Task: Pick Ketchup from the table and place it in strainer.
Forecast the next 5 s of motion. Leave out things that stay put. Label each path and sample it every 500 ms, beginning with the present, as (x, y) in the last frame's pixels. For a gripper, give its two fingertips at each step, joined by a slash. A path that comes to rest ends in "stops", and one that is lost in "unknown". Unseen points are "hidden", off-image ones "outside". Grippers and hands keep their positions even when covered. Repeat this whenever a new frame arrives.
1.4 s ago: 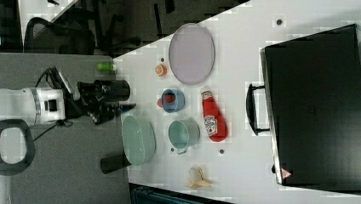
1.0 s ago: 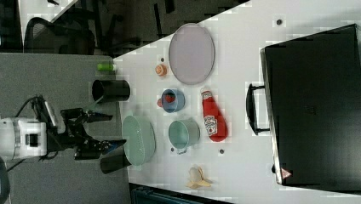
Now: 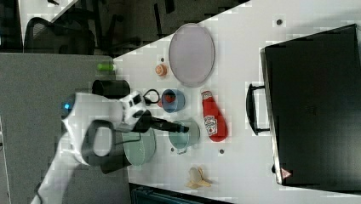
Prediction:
red ketchup bottle: (214, 117) (214, 117) (214, 117) (211, 116) (205, 113) (177, 120) (145, 129) (113, 138) (139, 144) stops
black robot gripper: (188, 130)/(180, 127) (201, 121)/(193, 119) (213, 114)/(206, 112) (221, 122)/(215, 119) (215, 119)/(209, 117) (186, 126)/(181, 124) (154, 135)/(148, 133) (121, 144)/(116, 143) (131, 151)/(125, 150) (119, 140)/(109, 131) (109, 130)/(96, 114)

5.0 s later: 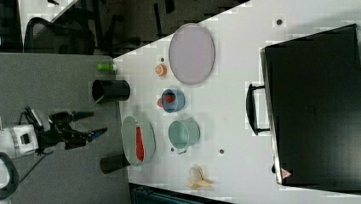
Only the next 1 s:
black robot gripper: (107, 130)/(94, 114) (134, 138)/(123, 114) (151, 144)/(140, 114)

